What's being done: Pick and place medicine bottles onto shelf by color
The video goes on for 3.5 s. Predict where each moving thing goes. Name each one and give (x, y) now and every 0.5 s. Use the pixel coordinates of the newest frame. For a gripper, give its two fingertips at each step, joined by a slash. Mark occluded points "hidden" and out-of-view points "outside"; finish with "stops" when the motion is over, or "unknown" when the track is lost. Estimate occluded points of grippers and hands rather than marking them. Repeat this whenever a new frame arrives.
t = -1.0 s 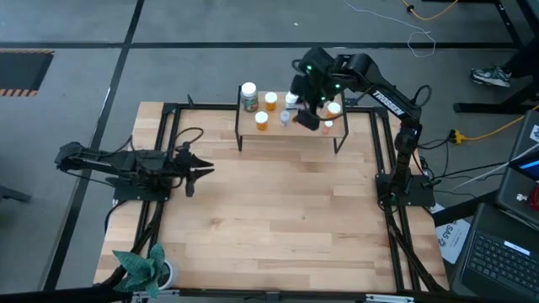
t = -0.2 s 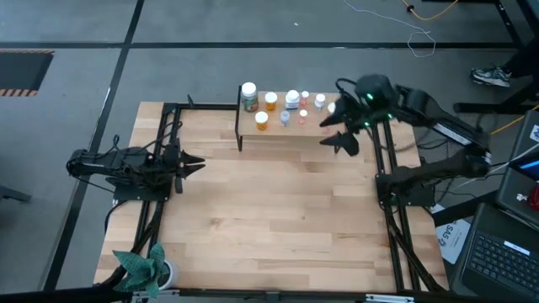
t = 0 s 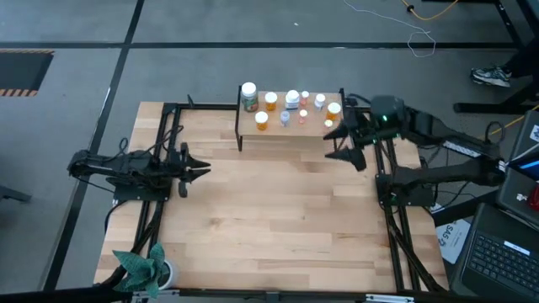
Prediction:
robot's right gripper: (325, 154)/(323, 138) (336, 176)/(330, 159) (331, 188)/(326, 173) (335, 188)/(329, 173) (357, 188)/(348, 169) (349, 198)/(340, 180) stops

